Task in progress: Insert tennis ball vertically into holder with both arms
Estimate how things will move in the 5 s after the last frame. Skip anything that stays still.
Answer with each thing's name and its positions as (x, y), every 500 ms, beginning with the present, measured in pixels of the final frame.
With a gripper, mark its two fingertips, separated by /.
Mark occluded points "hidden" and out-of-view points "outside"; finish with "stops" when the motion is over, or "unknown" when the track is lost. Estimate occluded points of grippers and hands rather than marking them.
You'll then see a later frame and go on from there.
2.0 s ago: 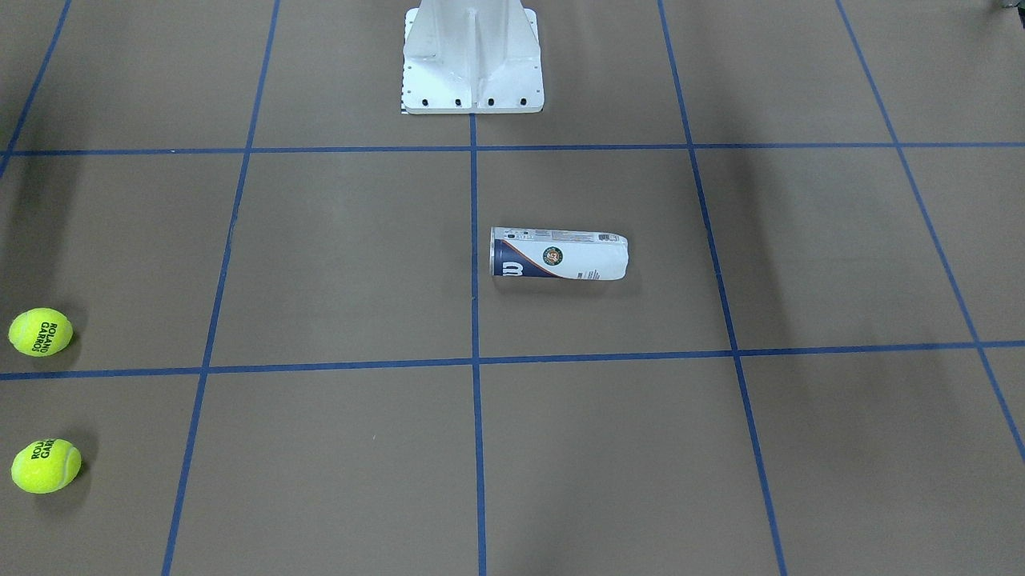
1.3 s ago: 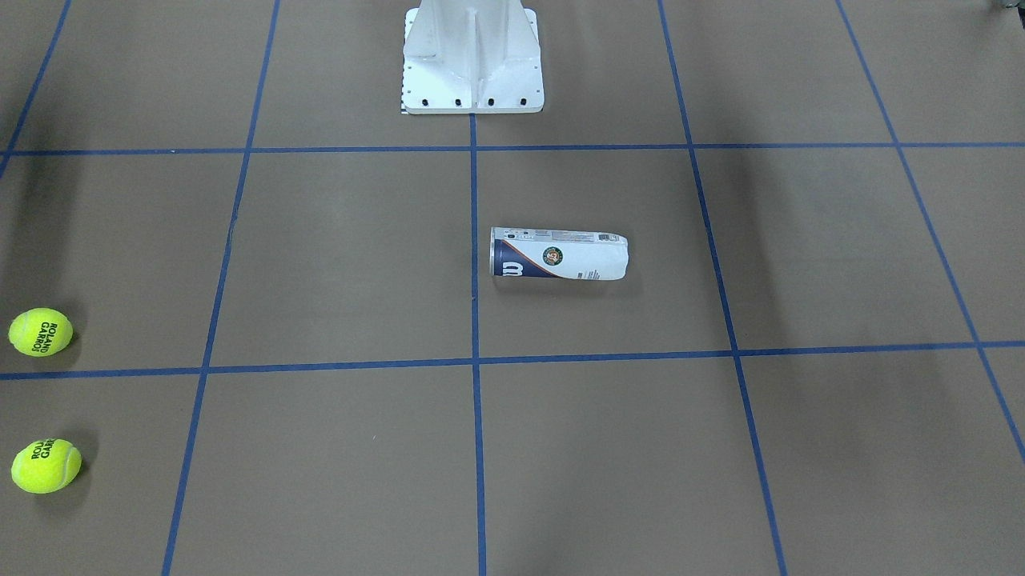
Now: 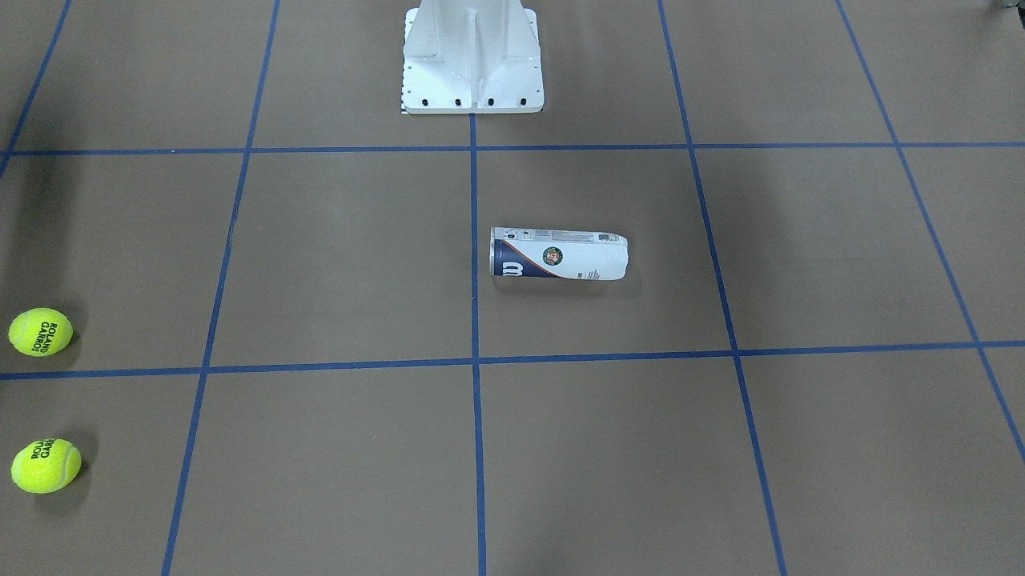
robot's left gripper: outside outside/(979, 277) (836, 328)/(769, 268) (649, 293)/(611, 231) (573, 272)/(553, 214) (542, 271)/(536, 222) (519, 259)/(517, 214) (501, 262)/(498, 218) (500, 270)/(497, 227) (503, 284)/(499, 241) (500, 290)/(496, 248)

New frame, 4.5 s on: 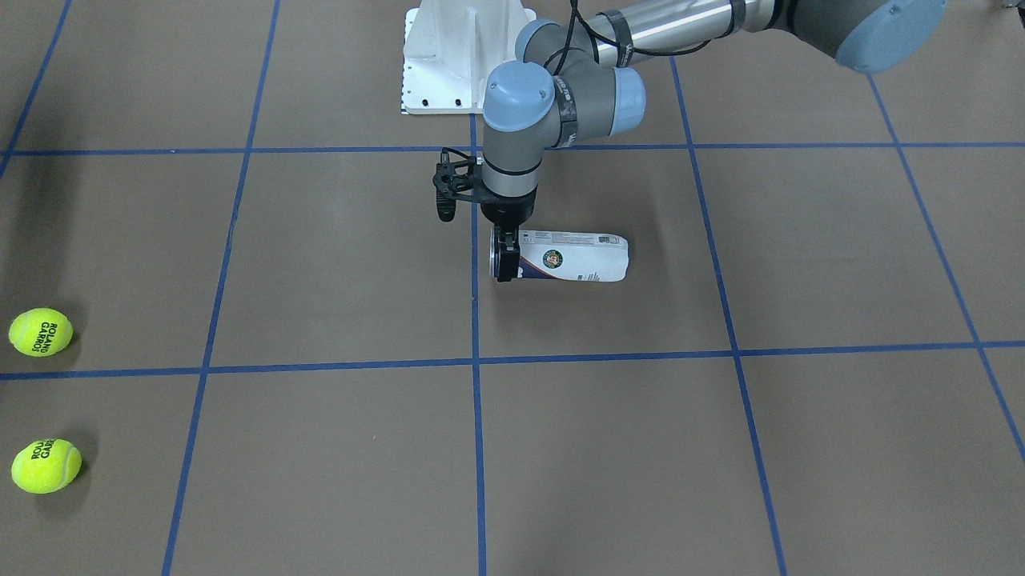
white and blue tennis ball can: (559, 256) (553, 252) (546, 247) (516, 236) (461, 218) (405, 201) (424, 223) (445, 247) (463, 267) stops
robot's left gripper: (503, 283)/(499, 240) (500, 290)/(496, 248) (491, 283)/(489, 248) (451, 260)/(449, 226) (383, 222)/(373, 183) (363, 198)/(349, 153) (409, 228)/(389, 183) (438, 254)/(416, 210) (439, 254)/(415, 204) (445, 258)/(418, 208) (459, 265)/(424, 209)

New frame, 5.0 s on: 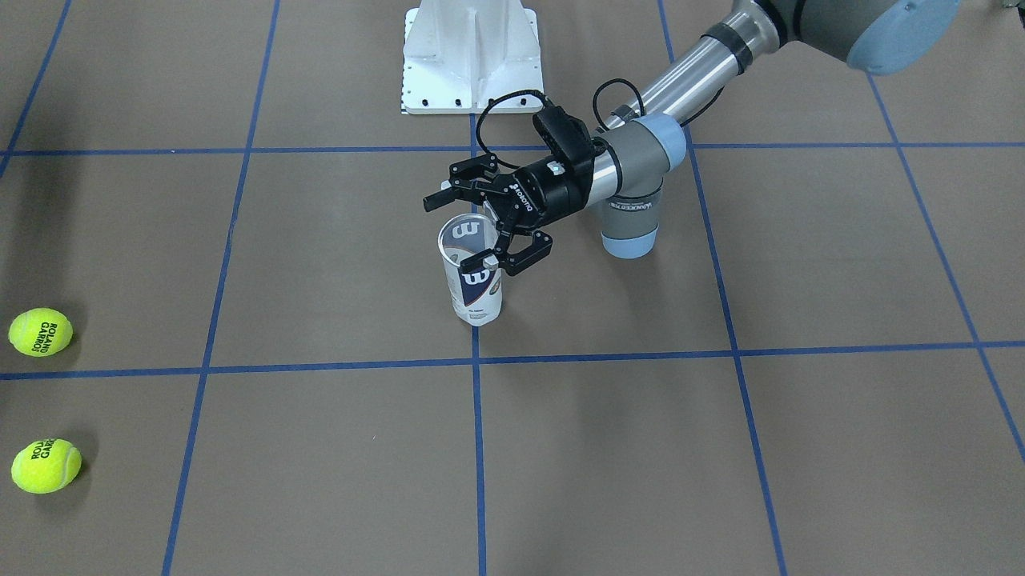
robot's left gripper: (461, 266)/(425, 209) (480, 266)/(443, 206) (546, 268)/(515, 210) (571, 279)/(546, 222) (520, 269)/(500, 213) (503, 275)/(484, 220) (497, 285)/(476, 230) (483, 284)/(464, 229) stops
robot's right gripper: outside outside outside outside outside outside outside outside outside outside (27, 317)/outside

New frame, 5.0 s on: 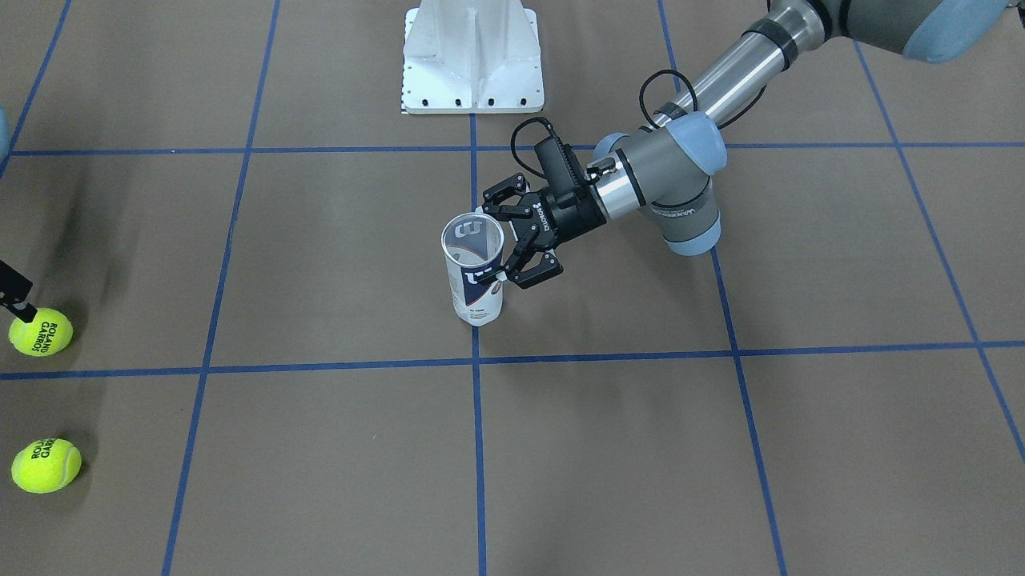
yellow tennis ball: (40, 333) (41, 333) (41, 333) (66, 340) (160, 359) (288, 289) (380, 243) (415, 230) (451, 218) (470, 228) (474, 242)
robot's right gripper: (30, 319)/outside (66, 338)/(3, 344) (74, 340)/(13, 345) (81, 348)/(36, 352) (181, 375)/(140, 378) (309, 327)/(269, 326) (432, 239)/(386, 237) (467, 223)/(420, 217) (479, 226)/(433, 220) (490, 232)/(436, 225) (495, 226)/(428, 217)

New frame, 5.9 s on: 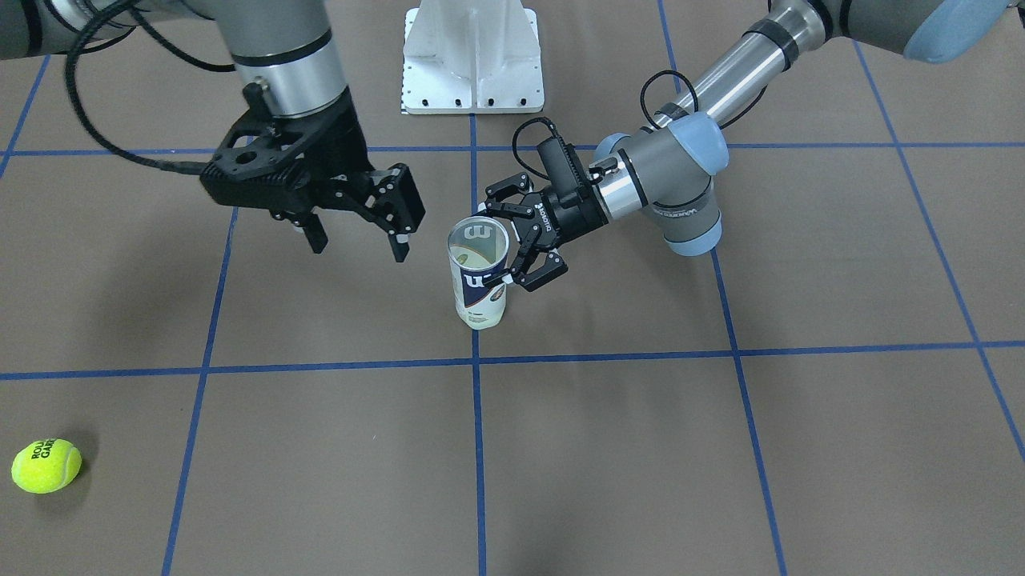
yellow tennis ball: (46, 466) (46, 466) (46, 466) (46, 466) (46, 466) (58, 463) (105, 454) (153, 445) (212, 422) (329, 336) (447, 249)
robot's right gripper: (405, 255)/(330, 248) (215, 337)/(128, 335) (63, 452)/outside (32, 485)/outside (47, 471)/outside (78, 461)/(2, 474) (80, 462)/(16, 472) (108, 473)/(53, 479) (255, 423)/(209, 428) (412, 305)/(371, 315) (486, 246)/(440, 254)

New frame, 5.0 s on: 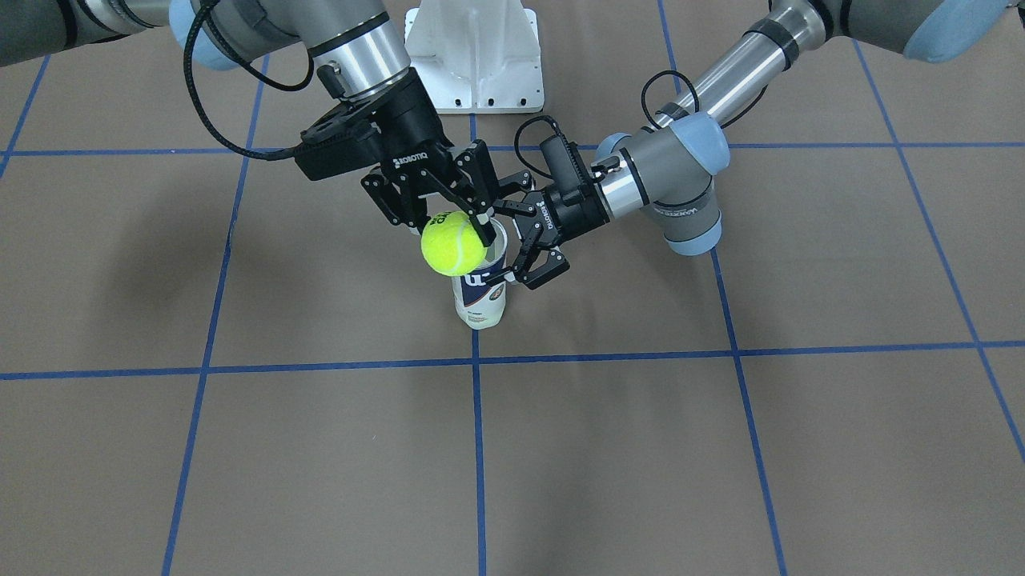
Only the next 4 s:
yellow tennis ball: (455, 243) (458, 234) (461, 225) (469, 233) (479, 246) (478, 246) (477, 247) (476, 257) (477, 270)
robot's right gripper: (488, 244)/(441, 252) (497, 231)/(450, 231) (493, 227)/(445, 226) (511, 210)/(442, 208) (512, 206)/(442, 206) (501, 206)/(436, 206) (469, 223)/(466, 223) (464, 235)/(464, 235) (470, 217)/(470, 217)

